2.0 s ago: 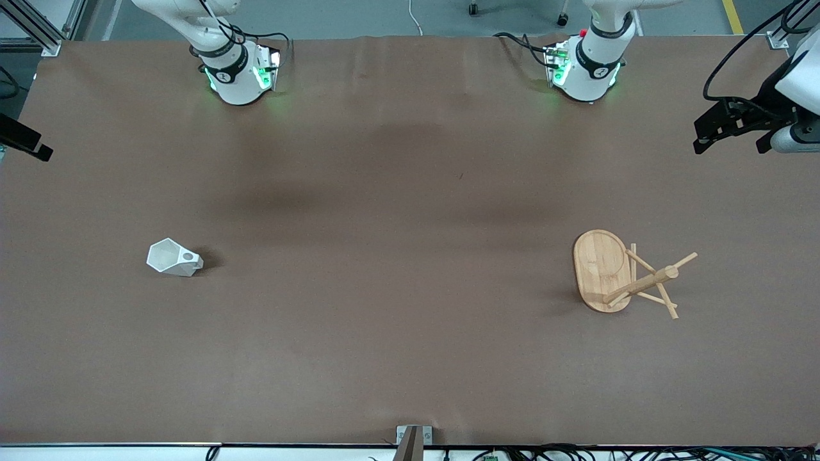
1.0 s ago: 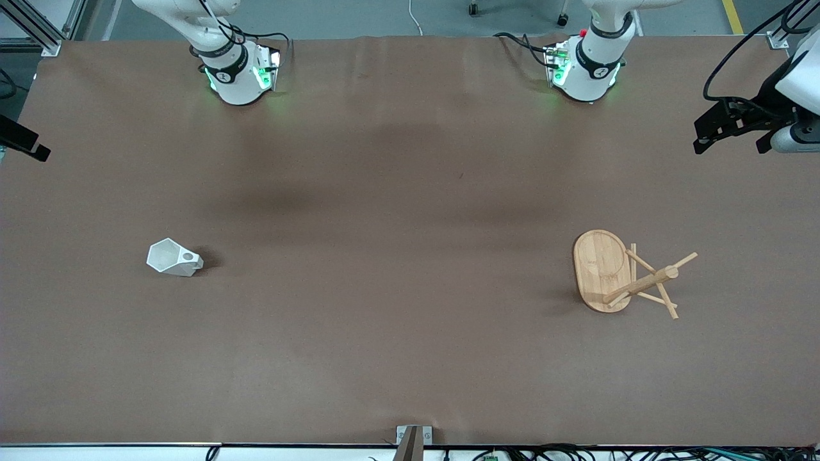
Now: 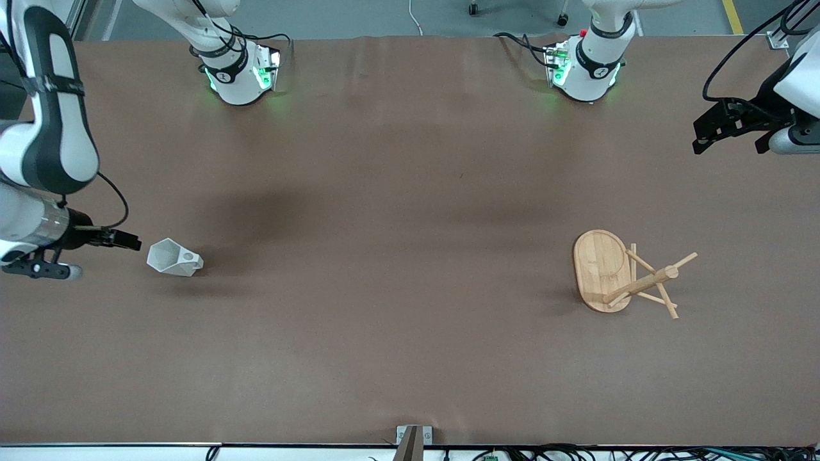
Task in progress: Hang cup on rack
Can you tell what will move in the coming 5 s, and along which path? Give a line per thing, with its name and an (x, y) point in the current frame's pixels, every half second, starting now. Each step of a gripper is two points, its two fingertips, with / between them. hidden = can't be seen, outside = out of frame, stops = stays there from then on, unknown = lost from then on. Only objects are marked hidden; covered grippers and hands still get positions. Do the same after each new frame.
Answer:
white faceted cup: (173, 257) (173, 257) (173, 257) (173, 257) (175, 256) (166, 251) (234, 239) (295, 225) (333, 203) (372, 181) (388, 167)
robot's left gripper: (698, 150)/(756, 149) (697, 150)/(755, 149) (696, 149)/(754, 149) (696, 149)/(754, 149) (693, 149)/(751, 149) (691, 149)/(749, 150) (681, 150)/(737, 152) (536, 147)/(585, 167) (426, 105)/(460, 141) (394, 128)/(415, 167) (397, 141)/(414, 181)
robot's right gripper: (99, 241)/(136, 245) (131, 248)/(164, 251) (145, 251)/(173, 252) (154, 254)/(167, 255) (161, 254)/(164, 254) (145, 250)/(148, 250) (199, 245)/(201, 245) (294, 224)/(295, 224) (342, 196)/(342, 195) (381, 180)/(382, 179) (383, 167)/(385, 166)

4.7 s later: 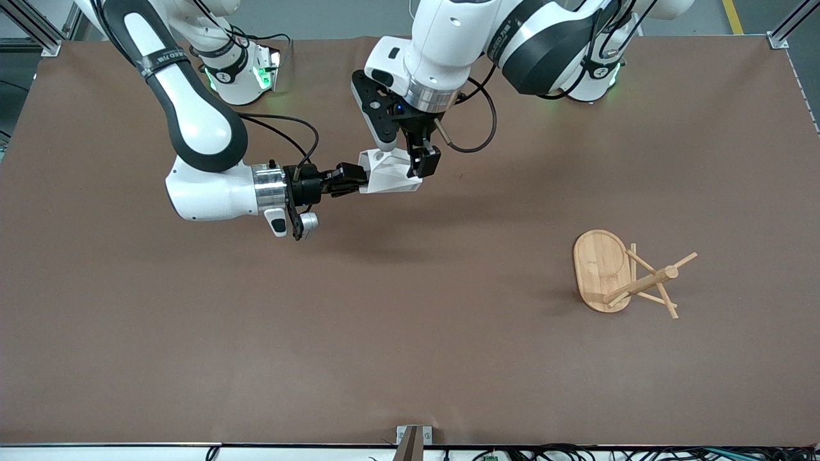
white faceted cup: (388, 172) (388, 163) (389, 160) (389, 158) (389, 158) (391, 161) (397, 169) (403, 176) (416, 191) (440, 215) (472, 238)
robot's left gripper: (392, 134)/(411, 174) (398, 147)/(415, 188) (400, 138)/(413, 179) (409, 138)/(418, 180) (405, 138)/(413, 178) (404, 146)/(410, 177) (405, 146)/(411, 178) (409, 151)/(416, 182) (431, 170)/(444, 201) (453, 189)/(473, 217) (476, 209)/(503, 232)
robot's right gripper: (383, 176)/(384, 174) (383, 166)/(384, 165) (384, 165)/(385, 164) (386, 163)/(387, 161) (386, 162)/(387, 161) (385, 163)/(386, 162) (384, 163)/(388, 158) (368, 167)/(378, 151) (286, 183)/(302, 174) (126, 194)/(157, 194) (13, 172)/(63, 176)

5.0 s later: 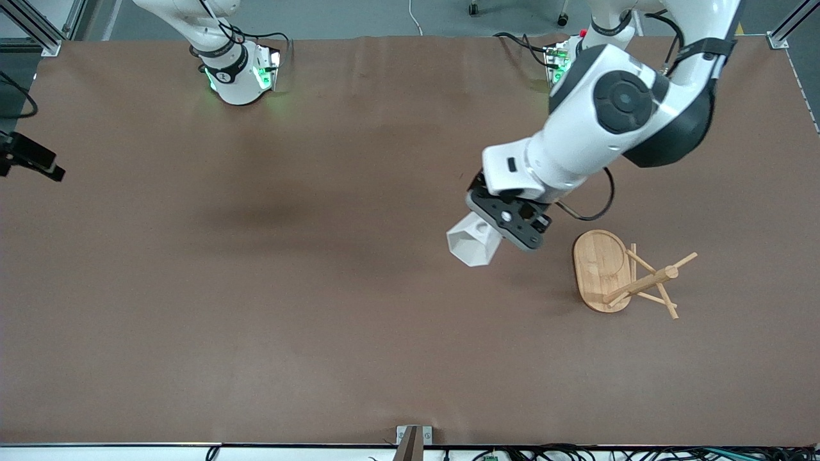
white faceted cup: (474, 239) (534, 258) (559, 256) (584, 254) (599, 254) (604, 256) (611, 259) (617, 263) (623, 274) stops
robot's left gripper: (477, 210)/(505, 233) (531, 227)/(560, 246) (566, 216)/(594, 232) (591, 223)/(618, 241) (596, 226)/(622, 244) (601, 229)/(626, 248) (611, 233)/(636, 251) (613, 236)/(638, 255) (613, 239)/(641, 259) (618, 238)/(655, 258) (630, 200)/(675, 210)
robot's right gripper: (10, 170)/(61, 175) outside/(48, 160) outside/(40, 159) stops

